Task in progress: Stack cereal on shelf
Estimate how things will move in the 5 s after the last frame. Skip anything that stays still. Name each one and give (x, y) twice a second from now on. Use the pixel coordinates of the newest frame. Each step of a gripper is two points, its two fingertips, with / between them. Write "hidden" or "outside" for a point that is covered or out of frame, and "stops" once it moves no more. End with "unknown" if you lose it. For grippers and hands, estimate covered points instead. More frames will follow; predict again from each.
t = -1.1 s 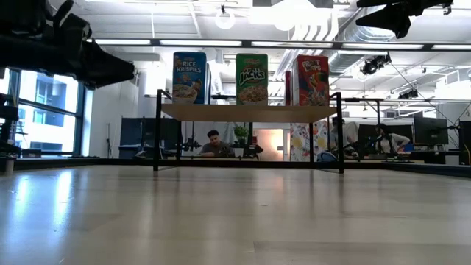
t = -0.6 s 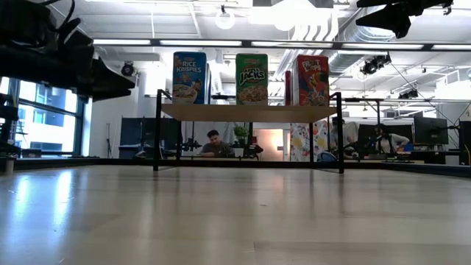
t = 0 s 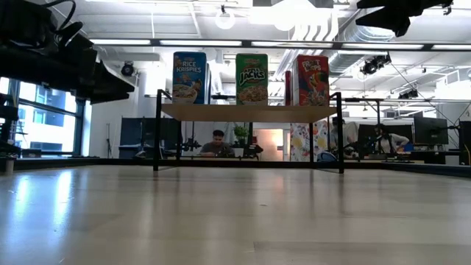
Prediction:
robot's right gripper: (356, 7)/(355, 23) (356, 19)/(351, 36) (359, 31)/(351, 47) (366, 36)/(358, 52) (369, 46)/(360, 63) (374, 50)/(362, 67) stops

